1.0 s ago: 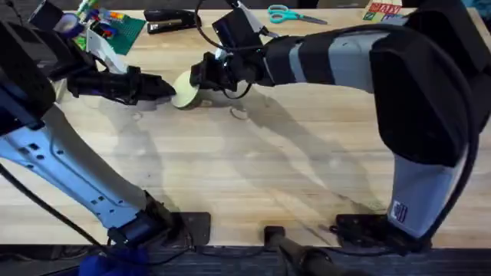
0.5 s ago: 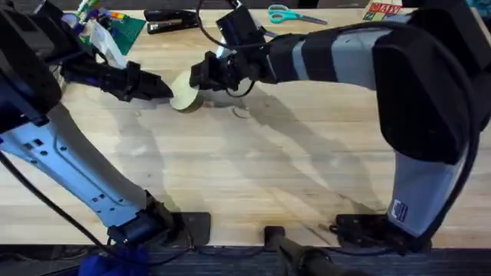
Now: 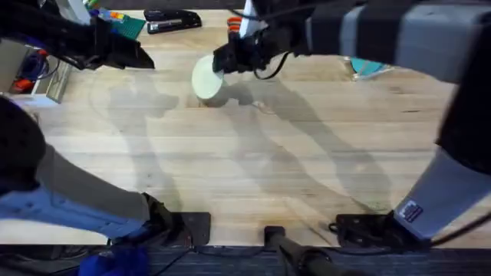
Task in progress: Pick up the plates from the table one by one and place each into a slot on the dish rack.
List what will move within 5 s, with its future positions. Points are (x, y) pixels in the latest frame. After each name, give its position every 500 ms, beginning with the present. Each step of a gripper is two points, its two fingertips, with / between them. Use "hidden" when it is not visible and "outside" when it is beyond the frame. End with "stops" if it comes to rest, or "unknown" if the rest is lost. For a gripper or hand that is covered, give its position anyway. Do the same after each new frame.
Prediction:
pale cream plate: (208, 77) (265, 48) (328, 24) (418, 14) (443, 9) (442, 17) (438, 18) (434, 17) (429, 18) (425, 18) (419, 21)
robot's left gripper: (151, 63)/(151, 63) (173, 60)/(173, 60) (192, 69)/(192, 69) (189, 66)/(226, 73) stops
robot's right gripper: (218, 69)/(218, 69) (258, 34)/(258, 34) (343, 10)/(343, 10) outside outside outside (459, 2)/(459, 2) (445, 7)/(445, 7) (445, 6)/(445, 6) (439, 7)/(439, 7) (435, 9)/(435, 9)

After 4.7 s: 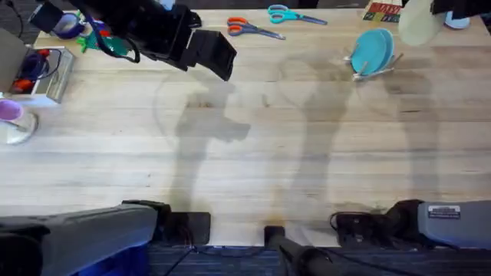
pale cream plate: (423, 18) (416, 22) (404, 27) (400, 30) (399, 32) (401, 33) (396, 37) (391, 44) (387, 47) stops
robot's right gripper: (438, 7)/(438, 7) (430, 12)/(430, 12) (417, 15)/(418, 15) (411, 21)/(411, 21) (412, 22)/(412, 22) (413, 23)/(413, 23) (409, 27)/(409, 26) (403, 33)/(403, 33) (401, 33)/(406, 32) (410, 15)/(445, 7) (430, 7)/outside

